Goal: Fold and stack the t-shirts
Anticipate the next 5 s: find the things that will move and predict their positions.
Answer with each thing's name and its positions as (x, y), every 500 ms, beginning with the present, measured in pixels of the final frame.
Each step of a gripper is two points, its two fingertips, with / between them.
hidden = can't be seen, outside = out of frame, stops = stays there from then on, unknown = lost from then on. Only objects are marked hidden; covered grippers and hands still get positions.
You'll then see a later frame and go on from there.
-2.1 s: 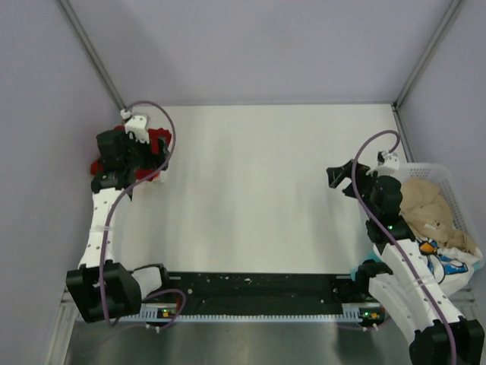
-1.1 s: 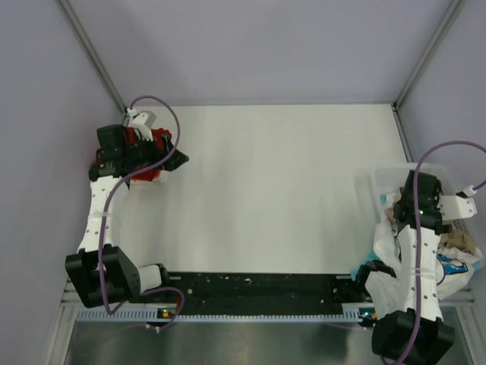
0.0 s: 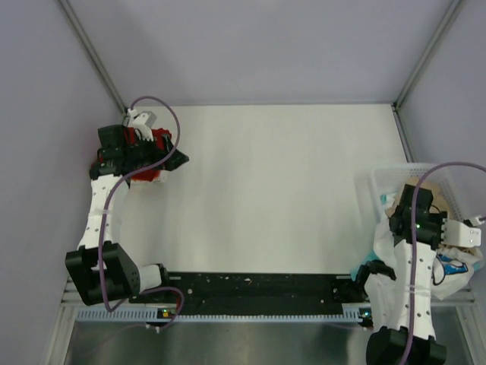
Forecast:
tan t-shirt: (425, 214) (370, 185) (306, 152) (280, 158) (280, 174) (281, 179) (281, 179) (283, 177) (282, 173) (261, 176) (257, 189)
robot's left gripper: (171, 155)/(188, 157) (170, 155)/(188, 157) (164, 154)/(183, 156) (156, 152)/(177, 155) (154, 153)/(176, 155) (178, 156)/(195, 163) (230, 189)/(240, 206) (239, 197)/(250, 214) (239, 189)/(239, 189) (195, 149)/(195, 149) (192, 163)/(196, 168)
robot's right gripper: (435, 229)/(435, 230) (447, 147)/(448, 147) (303, 58)/(304, 58) (292, 56)/(293, 56) (303, 101)/(329, 100) (283, 179)/(303, 172) (271, 198)/(287, 194) (290, 198)/(290, 198) (336, 157)/(337, 157) (359, 138)/(359, 138) (343, 159)/(343, 159)

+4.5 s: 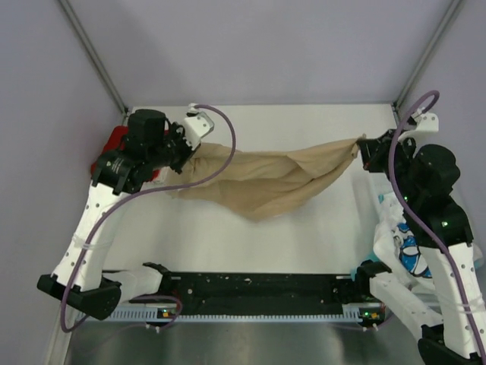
tan t-shirt: (260, 176) (257, 190) (260, 189) (260, 189) (267, 145) (260, 110) (286, 159) (289, 181) (268, 183) (263, 183) (263, 183)
robot's left gripper: (195, 152)/(195, 152) (189, 155)/(195, 160) (188, 158)/(195, 163) (202, 188)/(204, 189) (184, 121)/(184, 121) (140, 86)/(140, 86) (145, 118)/(145, 118) (181, 128)/(184, 130) (180, 137)/(191, 147) (178, 206)/(182, 220) (176, 214)/(178, 228)
robot's right gripper: (360, 139)/(360, 139) (341, 161)/(342, 161) (341, 163)/(342, 163) (342, 162)/(342, 162) (350, 97)/(351, 97) (398, 63)/(398, 63) (444, 88)/(445, 88) (341, 69)/(341, 69) (326, 121)/(353, 123) (317, 211)/(342, 212) (311, 250)/(335, 254)

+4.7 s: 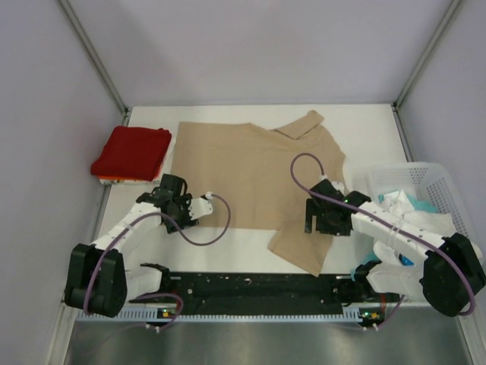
tan t-shirt: (263, 183) (263, 183) (263, 182) (263, 178) (262, 164) (261, 106) (261, 99) (260, 133) (260, 166) stops
robot's left gripper: (175, 213)/(179, 228) (178, 216)/(179, 220) (177, 208)/(177, 208) (174, 204)/(174, 204) (169, 197)/(169, 197) (170, 86)/(170, 86) (165, 64)/(165, 64) (182, 191)/(182, 191) (177, 216)/(177, 216) (180, 179)/(180, 179) (180, 177)/(180, 177)
robot's right gripper: (310, 230)/(335, 232) (318, 252)/(329, 254) (321, 243)/(321, 243) (322, 229)/(323, 229) (327, 219)/(328, 219) (333, 71)/(334, 71) (373, 61)/(374, 61) (322, 213)/(323, 213) (327, 228)/(327, 228) (330, 182)/(330, 182) (329, 171)/(329, 171)

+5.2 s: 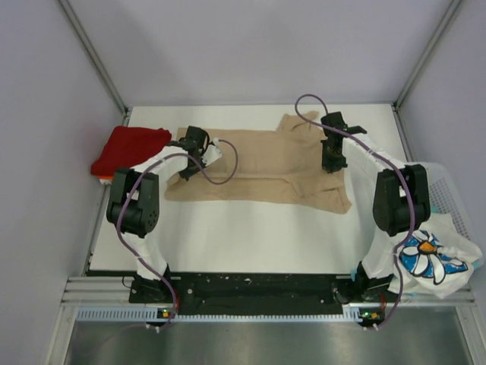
tan t-shirt: (263, 165) (264, 164) (264, 164) (264, 164) (263, 173) (263, 178) stops
robot's left gripper: (181, 173)/(182, 174) (178, 169)/(182, 174) (174, 197)/(176, 201) (174, 195)/(174, 195) (169, 210)/(169, 210) (179, 186)/(183, 193) (286, 179)/(286, 183) (311, 204)/(310, 208) (306, 205)/(305, 209) (304, 203)/(304, 203) (298, 174)/(298, 174)
robot's right gripper: (330, 171)/(331, 171) (317, 158)/(332, 159) (328, 170)/(345, 172) (334, 201)/(345, 205) (344, 208)/(346, 209) (332, 204)/(350, 209) (332, 200)/(333, 201) (334, 210)/(334, 210) stops

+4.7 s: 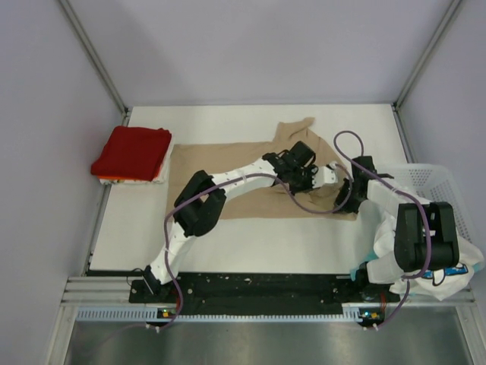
tan t-shirt: (263, 178) (263, 178) (263, 178) (263, 178) (263, 178) (263, 177) (263, 177) (263, 177) (263, 178) (262, 184) (261, 199)
robot's left gripper: (307, 192)/(307, 192) (285, 167)/(285, 167) (279, 168)/(279, 168) (283, 160)/(288, 165) (280, 164)/(282, 165) (264, 153)/(268, 155) (198, 168)/(205, 179) (177, 213)/(183, 224) (182, 219)/(185, 228) (178, 218)/(178, 218) (165, 235)/(165, 235)
robot's right gripper: (334, 211)/(334, 211) (334, 211)/(335, 211) (335, 211)/(335, 211) (336, 167)/(337, 168) (327, 172)/(327, 172) (336, 165)/(343, 168) (327, 172)/(349, 185) (331, 187)/(352, 201) (337, 207)/(351, 217) (342, 221)/(343, 221) (338, 237)/(339, 237)

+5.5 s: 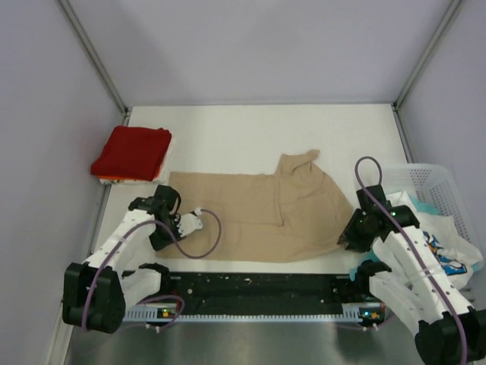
tan t-shirt: (258, 214) (260, 216) (261, 216) (261, 217) (261, 222) (260, 228) (260, 230) stops
robot's left gripper: (160, 244)/(161, 249) (172, 171)/(177, 181) (175, 169)/(178, 178) (177, 175)/(179, 177) (174, 183)/(174, 183) (170, 196)/(170, 196) (170, 215)/(170, 215) (169, 215)/(169, 215) (160, 214)/(162, 222) (158, 207)/(161, 216) (206, 197)/(208, 207)
robot's right gripper: (339, 242)/(347, 248) (320, 150)/(338, 159) (308, 154)/(323, 161) (310, 157)/(311, 157) (321, 167)/(321, 167) (334, 204)/(335, 205) (337, 232)/(337, 233) (333, 235)/(342, 242) (307, 209)/(308, 210) (303, 235)/(304, 235) (304, 224)/(304, 224)

